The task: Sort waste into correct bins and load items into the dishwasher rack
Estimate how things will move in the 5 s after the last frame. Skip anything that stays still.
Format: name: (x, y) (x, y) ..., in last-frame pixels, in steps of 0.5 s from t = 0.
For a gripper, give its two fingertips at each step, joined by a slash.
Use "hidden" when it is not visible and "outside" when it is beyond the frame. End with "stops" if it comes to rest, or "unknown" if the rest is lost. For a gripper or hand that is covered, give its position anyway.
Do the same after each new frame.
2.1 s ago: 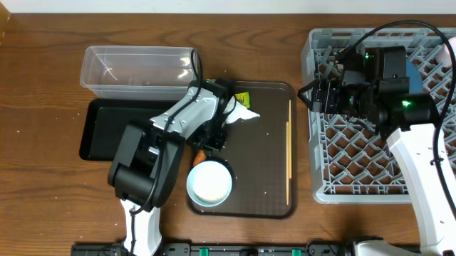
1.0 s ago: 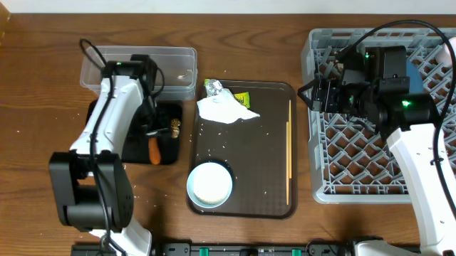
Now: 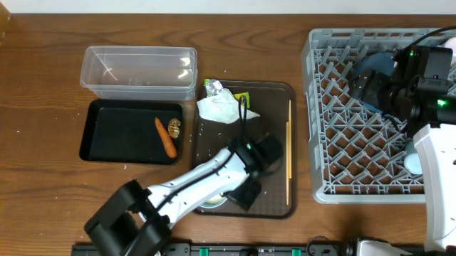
small light blue bowl: (209, 185) (211, 187) (213, 176) (164, 135) (155, 122) (151, 117) (146, 115) (143, 118) (141, 123) (143, 123) (146, 123)
white rice: (210, 186) (212, 189) (213, 178) hidden (149, 142) (146, 144) (145, 144) (144, 143) stops
robot's left gripper: (225, 190)/(243, 203) (231, 198)/(234, 201) (227, 198)/(228, 198) (185, 132)/(186, 132) (157, 117)/(157, 117) (157, 117)/(157, 117) (148, 116)/(148, 116) (145, 116)/(146, 116) stops

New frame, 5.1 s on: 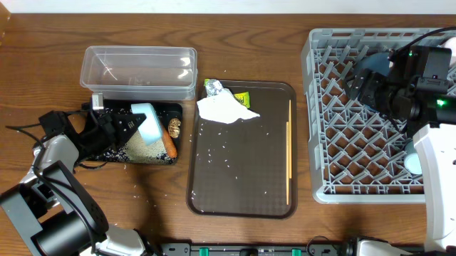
small light blue bowl: (147, 123) (148, 122) (148, 122) (154, 116) (231, 87) (301, 87) (336, 84) (351, 97) (357, 114) (362, 104) (359, 102)
robot's left gripper: (145, 116)/(145, 116) (145, 115)/(144, 115) (142, 113)/(142, 113) (153, 110)/(153, 110) (242, 79)/(242, 79) (304, 86)/(304, 86) (342, 69)/(343, 69) (359, 87)/(359, 86) (363, 103)/(364, 102) (368, 90)/(369, 88) (370, 88)/(370, 86)
robot's right gripper: (346, 82)/(373, 96) (346, 84)/(373, 97) (346, 83)/(373, 97) (346, 83)/(373, 96) (346, 83)/(373, 97) (346, 84)/(373, 97) (349, 87)/(377, 100) (390, 85)/(416, 104) (404, 94)/(427, 116) stops

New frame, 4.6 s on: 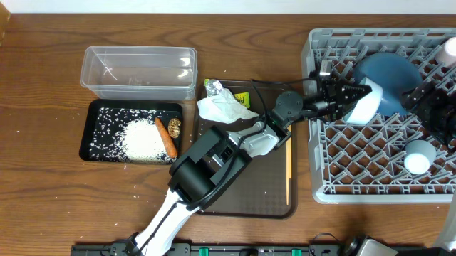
small light blue bowl: (363, 102) (358, 102) (354, 96) (361, 98) (359, 98) (357, 93) (355, 87) (356, 81) (364, 73) (354, 76) (342, 85)
robot's left gripper: (371, 86)/(372, 84) (369, 88)/(370, 86) (361, 78)/(362, 75) (363, 73)/(363, 71) (299, 53)/(314, 38) (173, 65)/(197, 48) (141, 89)/(172, 72) (128, 92)/(161, 75) stops
robot's right gripper: (403, 95)/(426, 118) (403, 95)/(425, 118) (402, 97)/(424, 120) (400, 96)/(423, 119) (371, 94)/(396, 111) (367, 106)/(375, 114) (384, 106)/(384, 106) (384, 83)/(384, 83) (379, 71)/(379, 71) (373, 73)/(373, 73) (327, 84)/(349, 71)

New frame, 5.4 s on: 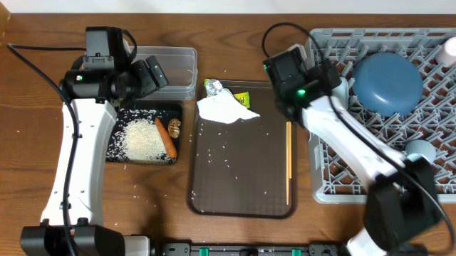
wooden chopstick: (287, 163) (287, 163) (287, 163) (287, 163) (285, 163) (292, 143) (315, 120) (341, 143) (351, 152) stops
robot's right gripper: (297, 84)/(328, 69) (249, 106)/(271, 99) (267, 128)/(283, 127) (272, 139)/(289, 139) (277, 147)/(288, 148) (278, 132)/(278, 132) (357, 87)/(357, 87) (384, 99)/(384, 99) (292, 108)/(306, 106) (271, 139)/(287, 140) (276, 140)/(288, 140)

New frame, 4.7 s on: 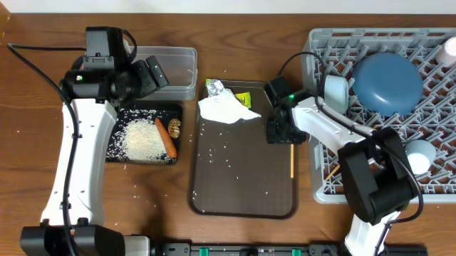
wooden chopstick: (291, 139) (291, 139) (287, 139) (285, 127) (343, 109) (376, 111) (368, 123) (365, 128) stops
crumpled white napkin: (227, 107) (227, 107) (228, 107) (228, 107) (228, 107) (228, 107) (228, 107) (228, 107) (228, 107) (228, 109) (210, 78)
robot's left gripper: (128, 92)/(160, 75) (128, 92)/(160, 75) (128, 92)/(160, 75) (128, 92)/(160, 75) (128, 92)/(160, 75) (128, 92)/(160, 75) (128, 92)/(160, 75) (147, 88)/(180, 75) (208, 89)/(236, 94) (228, 117)/(237, 120) (214, 86)/(215, 87)
robot's right gripper: (274, 139)/(288, 140) (273, 136)/(287, 136) (278, 137)/(292, 136) (282, 138)/(282, 138) (346, 99)/(346, 99) (376, 110)/(386, 112) (320, 90)/(340, 89) (343, 72)/(379, 83) (365, 73)/(398, 91) stops

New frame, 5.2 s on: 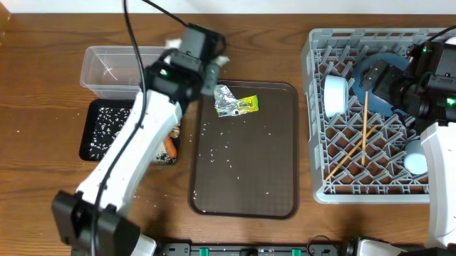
crumpled white napkin: (198, 57) hidden (164, 78) (164, 78) hidden hidden (164, 78) stops
yellow-green foil wrapper: (234, 102) (234, 102) (234, 102) (229, 112) hidden hidden (142, 77) stops
robot's left gripper: (189, 66)/(190, 66) (178, 77)/(203, 80) (222, 100)/(243, 110) (230, 118)/(231, 118) (184, 60)/(185, 60) (155, 76)/(190, 82) (131, 86)/(173, 93) (96, 96)/(147, 98) (120, 141)/(161, 143) (126, 147)/(165, 148) (126, 147)/(165, 148)
robot's right gripper: (365, 73)/(398, 91) (365, 73)/(398, 91) (365, 73)/(398, 91) (365, 73)/(398, 91) (365, 73)/(398, 91) (365, 73)/(398, 91) (365, 73)/(398, 91) (365, 73)/(398, 91) (365, 73)/(398, 91) (379, 93)/(421, 107) (363, 143)/(404, 152)

